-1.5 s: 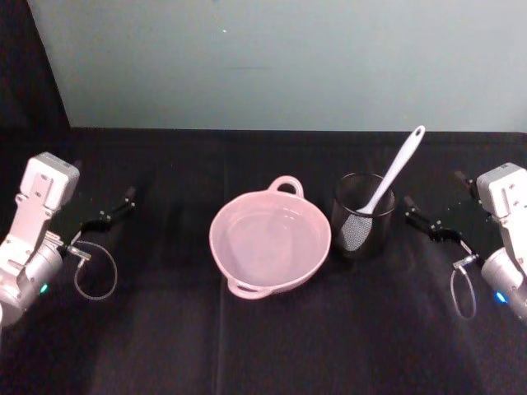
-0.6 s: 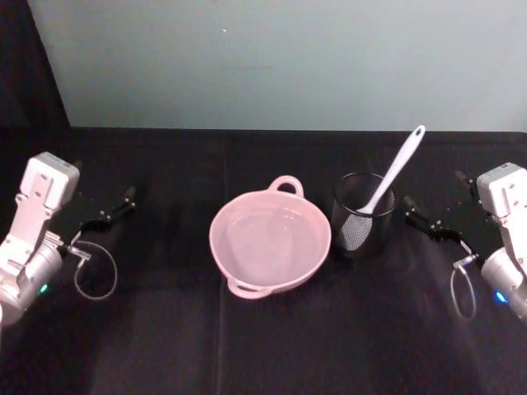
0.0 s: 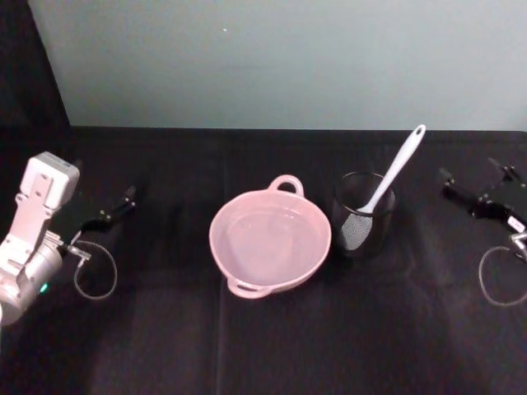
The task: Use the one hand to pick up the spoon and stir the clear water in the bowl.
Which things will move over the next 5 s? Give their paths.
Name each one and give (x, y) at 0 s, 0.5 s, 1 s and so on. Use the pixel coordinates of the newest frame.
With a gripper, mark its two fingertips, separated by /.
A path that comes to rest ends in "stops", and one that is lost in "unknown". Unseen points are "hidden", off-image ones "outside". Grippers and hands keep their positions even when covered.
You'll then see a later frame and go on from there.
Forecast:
white silicone spoon: (381, 191) (381, 191) (381, 191) (381, 191) (381, 191) (375, 171) (365, 138) (356, 105) (305, 143) (280, 195) (254, 202)
robot's right gripper: (439, 178)/(485, 165) (420, 152)/(448, 161) (397, 142)/(425, 151) (391, 139)/(419, 148) (396, 141)/(414, 146) (405, 144)/(410, 145) (417, 111)/(421, 110) (417, 33)/(422, 29) (308, 101)/(312, 96) (281, 164)/(285, 158) (251, 177)/(255, 172)

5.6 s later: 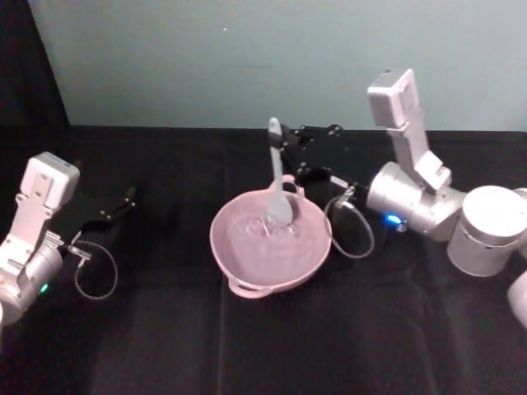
white silicone spoon: (278, 174) (280, 197) (241, 207) (268, 178) (280, 193) (254, 208) (263, 179) (286, 178) (275, 202) (254, 199) (278, 182)
robot's right gripper: (272, 139)/(277, 134) (278, 163)/(282, 158) (241, 170)/(245, 166) (267, 138)/(272, 133) (278, 164)/(283, 159) (248, 177)/(252, 171) (262, 140)/(267, 136) (291, 143)/(296, 138) (273, 176)/(277, 171) (250, 163)/(255, 159) (282, 143)/(287, 139)

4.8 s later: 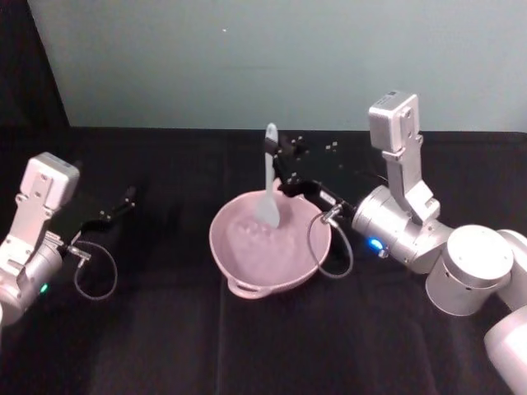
white silicone spoon: (268, 178) (292, 188) (256, 213) (280, 196) (303, 179) (273, 206) (263, 197) (279, 182) (279, 194) (254, 202) (271, 177)
robot's right gripper: (267, 144)/(273, 140) (292, 155)/(298, 150) (258, 176)/(263, 172) (267, 148)/(273, 145) (304, 145)/(309, 141) (281, 181)/(286, 177) (255, 166)/(260, 162) (287, 140)/(292, 135) (280, 169)/(285, 164) (249, 168)/(254, 163) (272, 137)/(278, 133)

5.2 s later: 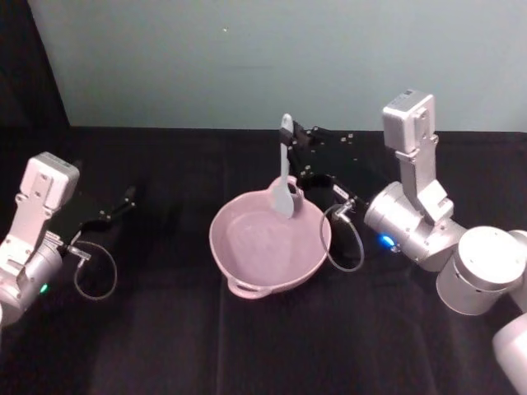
white silicone spoon: (284, 169) (287, 193) (275, 190) (265, 187) (265, 188) (265, 189) (271, 185) (287, 173) (340, 125) (380, 137) (388, 160)
robot's right gripper: (282, 135)/(288, 130) (287, 159)/(292, 154) (262, 173)/(267, 169) (273, 146)/(279, 142) (292, 155)/(297, 150) (259, 174)/(264, 170) (273, 150)/(279, 146) (289, 137)/(295, 133) (356, 76)/(362, 73) (418, 71)/(424, 70) (411, 112)/(416, 112)

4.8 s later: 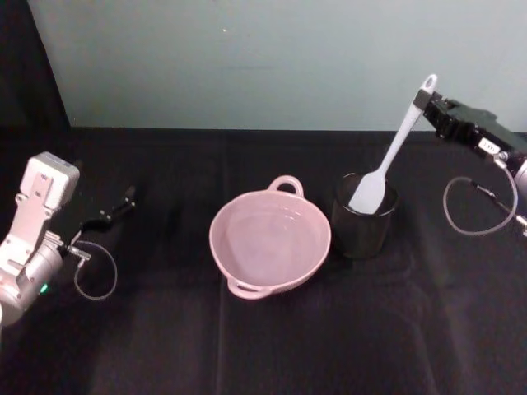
white silicone spoon: (393, 148) (383, 174) (381, 183) (380, 186) (379, 188) (380, 189) stops
robot's right gripper: (418, 99)/(423, 99) (403, 128)/(408, 127) (403, 136)/(407, 136) (400, 141)/(404, 140) (400, 141)/(404, 141) (391, 139)/(409, 139) (385, 140)/(416, 140) (387, 149)/(424, 142) (402, 160)/(446, 139) (460, 156)/(515, 142) (494, 166)/outside

